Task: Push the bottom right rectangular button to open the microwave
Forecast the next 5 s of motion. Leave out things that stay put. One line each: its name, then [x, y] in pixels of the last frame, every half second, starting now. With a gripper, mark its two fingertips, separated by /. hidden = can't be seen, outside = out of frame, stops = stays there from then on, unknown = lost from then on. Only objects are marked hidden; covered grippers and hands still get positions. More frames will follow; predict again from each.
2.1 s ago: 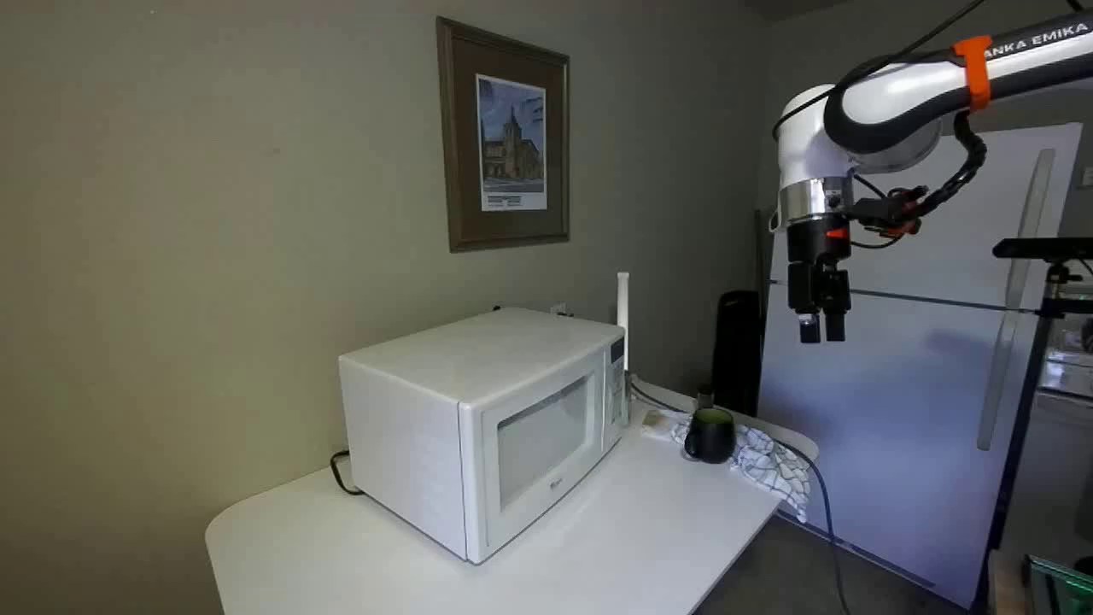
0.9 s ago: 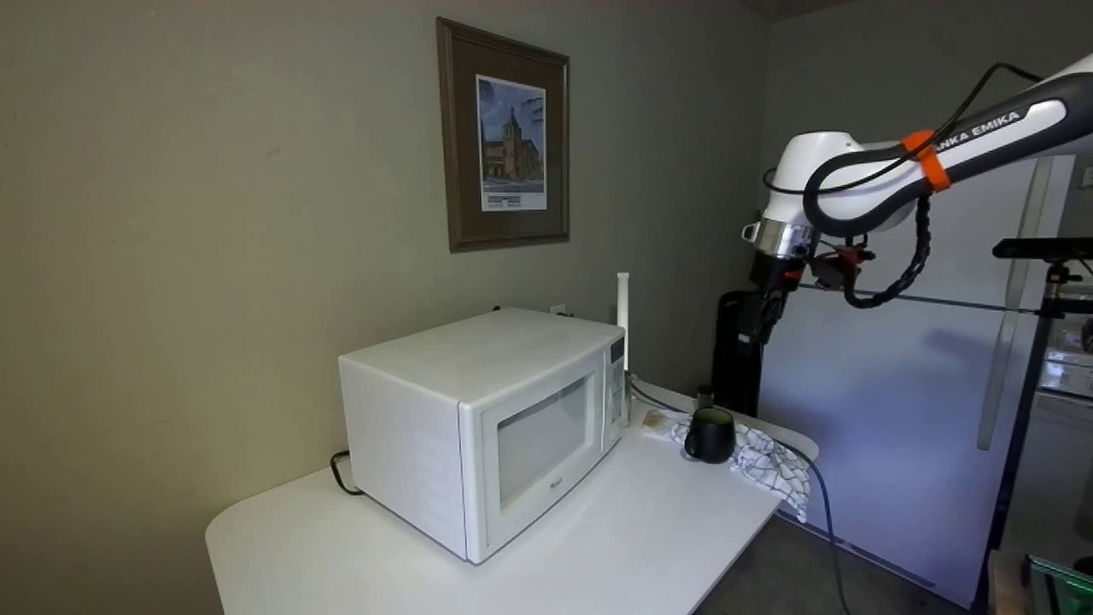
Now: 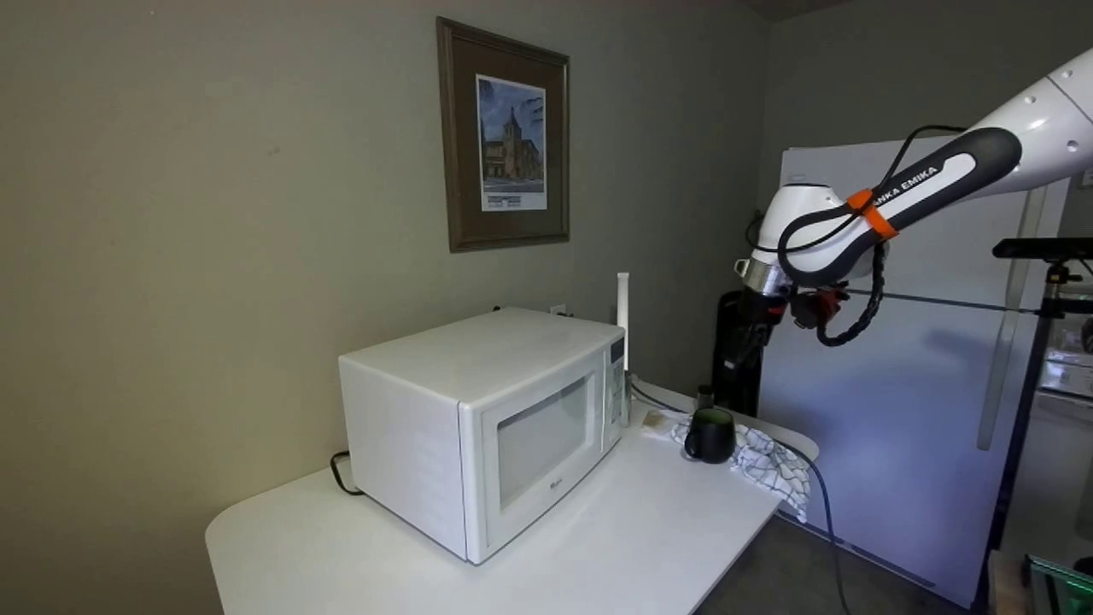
gripper: [745, 366]/[727, 378] [724, 400]/[712, 416] [700, 407]/[685, 421] [684, 401]/[673, 417] [660, 417]/[653, 428] [642, 432]/[641, 434] [635, 436]/[635, 436] [629, 436]/[629, 436] stops

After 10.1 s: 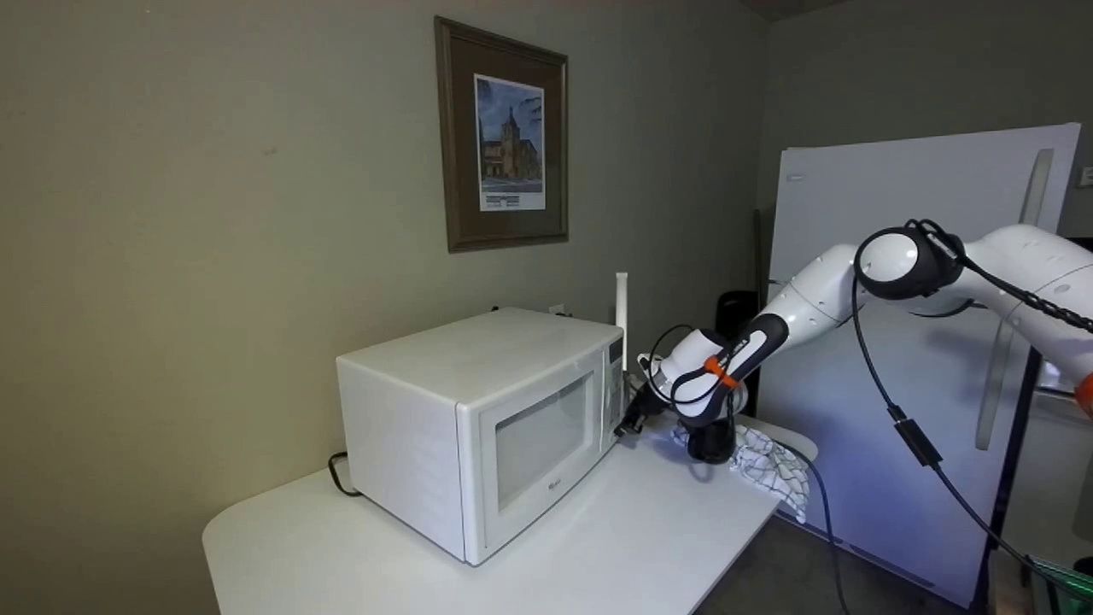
white microwave door: [538, 444] [536, 445] [534, 445] [533, 446] [534, 446] [539, 446] [544, 447] [550, 448] [557, 451] [564, 456] [572, 461]
gripper: [617, 432]/[617, 433] [615, 433]/[615, 433] [614, 432]/[614, 433] [614, 433]/[614, 433] [614, 433]/[614, 433] [612, 434]/[613, 434] [618, 434]/[618, 435] [667, 435]/[667, 435] [694, 409]/[702, 421] [671, 321]/[684, 345] [681, 271]/[696, 289]

